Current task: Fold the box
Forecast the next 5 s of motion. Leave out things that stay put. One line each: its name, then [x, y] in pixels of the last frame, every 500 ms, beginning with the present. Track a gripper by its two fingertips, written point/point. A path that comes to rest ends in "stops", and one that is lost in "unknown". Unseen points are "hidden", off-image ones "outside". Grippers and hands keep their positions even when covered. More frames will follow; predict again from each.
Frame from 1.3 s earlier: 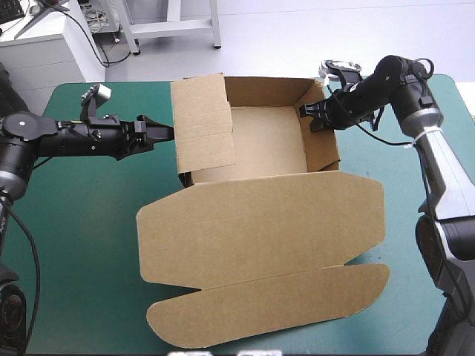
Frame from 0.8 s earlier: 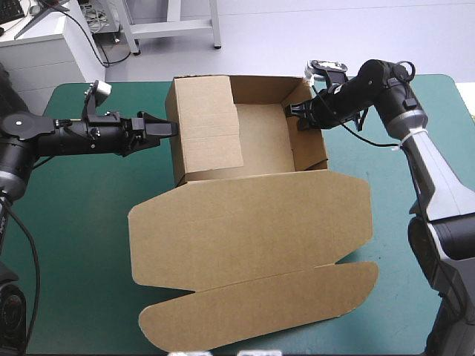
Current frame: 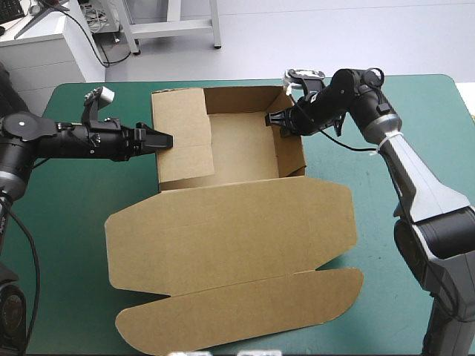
brown cardboard box: [230, 222] [232, 233] [229, 235] [234, 234] [251, 237] stops
left gripper: [172, 139]/[172, 143] [165, 174]/[162, 178] [156, 172]/[152, 174] [169, 161]/[164, 163] [193, 165]/[188, 166] [203, 166]/[188, 166] [211, 165]/[183, 164] [203, 141]/[177, 140] [180, 111]/[153, 109] [143, 116]/[115, 111] [126, 197]/[98, 190]
right gripper: [281, 133]/[286, 134] [269, 146]/[274, 146] [275, 149]/[279, 150] [288, 151]/[293, 152] [304, 162]/[308, 162] [303, 164]/[317, 163] [300, 165]/[324, 162] [307, 144]/[331, 142] [310, 133]/[334, 131] [306, 142]/[330, 141] [300, 158]/[324, 157]

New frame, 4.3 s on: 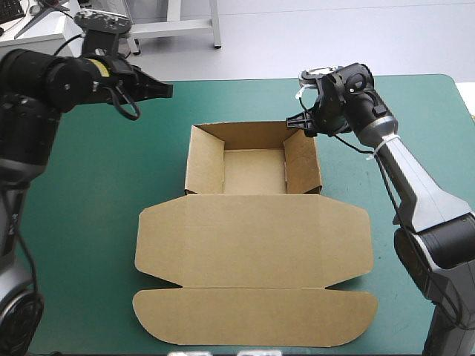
brown cardboard box: [254, 238] [254, 238] [275, 232] [329, 217] [383, 202] [415, 201] [422, 207] stops
left gripper: [148, 87]/[121, 82] [132, 168]/[104, 161] [120, 229]/[91, 222] [115, 260]/[85, 254] [109, 291]/[79, 286] [107, 303]/[76, 298] stops
right gripper: [308, 136]/[332, 135] [302, 152]/[326, 151] [323, 158]/[344, 157] [387, 148]/[398, 148] [450, 137]/[453, 139] outside outside outside outside [422, 205]/[452, 197] [411, 262]/[442, 257]

